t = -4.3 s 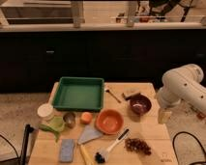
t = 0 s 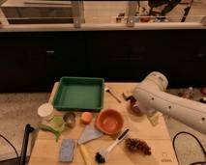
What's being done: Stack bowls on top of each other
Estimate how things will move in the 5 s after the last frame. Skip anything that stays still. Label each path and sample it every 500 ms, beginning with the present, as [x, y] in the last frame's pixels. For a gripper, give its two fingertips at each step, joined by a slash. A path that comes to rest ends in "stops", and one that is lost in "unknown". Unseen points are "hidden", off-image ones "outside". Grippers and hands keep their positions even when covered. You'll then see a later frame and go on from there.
robot's right gripper: [154, 122]/[137, 103] [153, 122]/[134, 105] [159, 117]/[140, 100] [159, 113]/[139, 99] [160, 111]/[141, 98] [159, 111]/[141, 99] [158, 113]/[140, 101] [154, 111]/[145, 105] [151, 109]/[150, 108] [152, 110]/[151, 109] [151, 110]/[150, 110]

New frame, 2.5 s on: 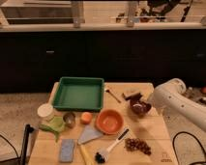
dark purple bowl: [140, 105] [141, 105] [142, 105] [142, 105] [141, 106] [140, 106] [138, 106] [137, 105] [134, 105] [131, 104] [129, 103]
robot's right gripper: [159, 111]/[141, 99] [158, 113]/[140, 101] [154, 111]/[145, 105] [151, 109]/[150, 108] [152, 110]/[151, 109] [151, 110]/[150, 110] [149, 108]/[148, 108] [147, 107]/[146, 107] [143, 106]/[142, 106] [137, 106]/[136, 105] [136, 105]/[134, 104]

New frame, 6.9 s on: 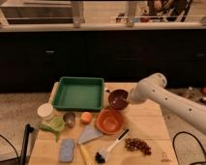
dark purple bowl: [119, 100] [117, 99] [116, 98] [114, 98] [113, 98] [112, 99] [112, 98] [110, 99] [108, 102] [107, 109] [108, 114]
robot's right gripper: [130, 101]/[128, 100] [129, 100]/[127, 99] [127, 99]/[126, 99] [125, 98]/[124, 98] [124, 98]/[123, 98] [123, 99]/[122, 98] [123, 99]/[122, 98] [122, 99]/[121, 99] [119, 101]/[118, 101] [119, 106]/[118, 106] [119, 110]/[118, 110]

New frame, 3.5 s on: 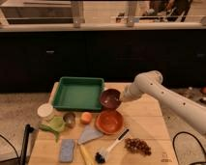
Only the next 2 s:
dark purple bowl: [110, 99] [108, 102] [107, 109] [108, 114] [110, 118]
robot's right gripper: [122, 99]/[121, 99] [119, 101]/[118, 101] [119, 106]/[118, 106] [119, 110]/[118, 110] [126, 113]/[117, 114]

